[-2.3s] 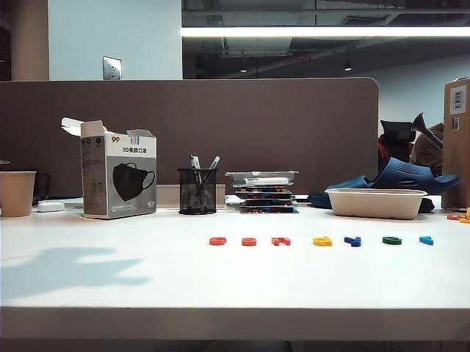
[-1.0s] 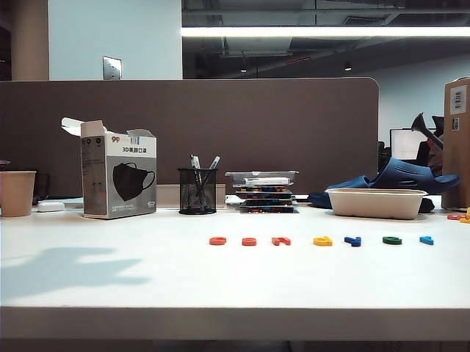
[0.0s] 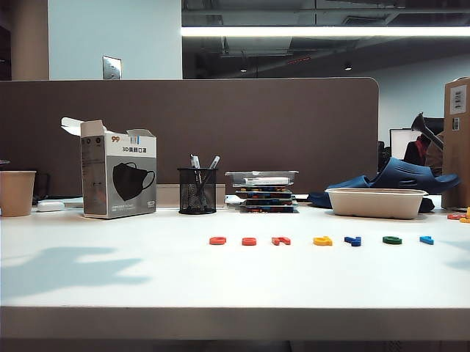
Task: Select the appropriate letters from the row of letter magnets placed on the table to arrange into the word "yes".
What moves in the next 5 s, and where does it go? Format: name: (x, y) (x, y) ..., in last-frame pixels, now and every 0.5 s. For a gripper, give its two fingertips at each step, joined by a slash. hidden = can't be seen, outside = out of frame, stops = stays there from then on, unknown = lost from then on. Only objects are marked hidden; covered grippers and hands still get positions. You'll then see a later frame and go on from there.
robot's right gripper: outside (379, 49)/(379, 49) (343, 122)/(352, 126) (319, 185)/(333, 188) (333, 214)/(345, 214) (338, 233)/(348, 233) (336, 241)/(347, 240) (338, 242)/(346, 241) (344, 243)/(352, 241) (343, 242)/(349, 240) (343, 242)/(345, 241)

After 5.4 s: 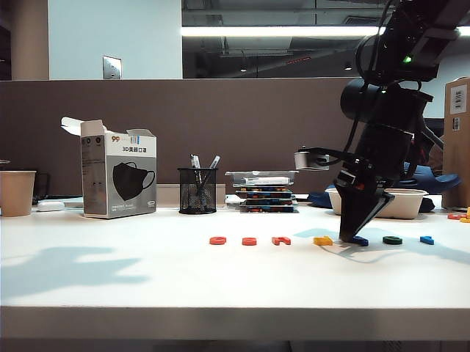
dark blue letter y magnet: (357, 241) (353, 233) (347, 212) (335, 196) (305, 194) (265, 206) (259, 249) (266, 262) stops
robot's right gripper: (344, 242)/(344, 241) (340, 239)/(341, 239) (332, 216)/(333, 216) (327, 194)/(328, 194) (292, 194)/(293, 194) (250, 197)/(251, 197) (251, 252)/(253, 252) (255, 256)/(256, 256) (255, 258)/(256, 258) (246, 258)/(260, 259) (242, 253)/(257, 254)

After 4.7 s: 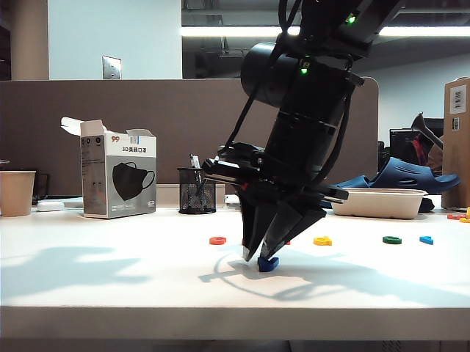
robot's right gripper: (246, 257)/(260, 259) (238, 246)/(253, 248) (237, 181)/(252, 183) (264, 166)/(280, 167) (327, 178)/(346, 176) (361, 180)/(388, 178) (369, 214)/(395, 212) (373, 226)/(398, 225) (374, 243)/(399, 242) (377, 243)/(400, 242) (379, 243)/(399, 242)

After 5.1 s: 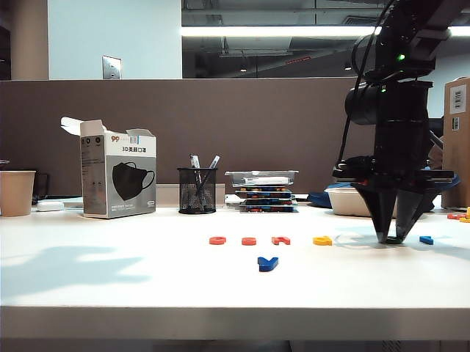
green letter e magnet: (392, 241) (392, 241) (388, 239) (381, 222) (379, 196) (362, 179) (321, 199) (306, 234) (311, 263) stops
robot's right gripper: (379, 243)/(399, 242) (382, 243)/(395, 242) (380, 242)/(392, 241) (373, 225)/(385, 226) (375, 204)/(389, 206) (349, 177)/(365, 179) (312, 198)/(329, 199) (296, 233)/(314, 235) (300, 261)/(319, 263) (300, 261)/(318, 263) (298, 262)/(324, 264)

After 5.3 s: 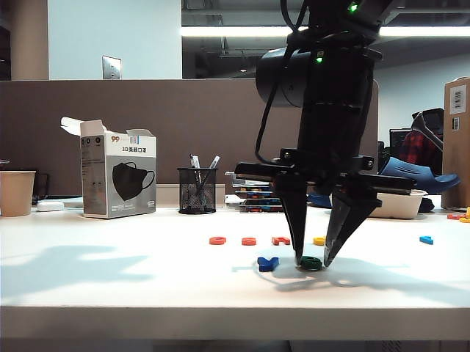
green letter e magnet: (311, 263) (307, 263) (314, 264) (305, 251) (303, 248) (310, 265) stops
robot's right gripper: (298, 262)/(324, 264) (294, 261)/(327, 264) (302, 263)/(322, 264) (297, 256)/(327, 258) (292, 236)/(319, 238) (293, 236)/(321, 238) (283, 224)/(310, 227) (255, 178)/(279, 183) (236, 200)/(258, 205) (227, 208)/(255, 212) (234, 221)/(261, 223)

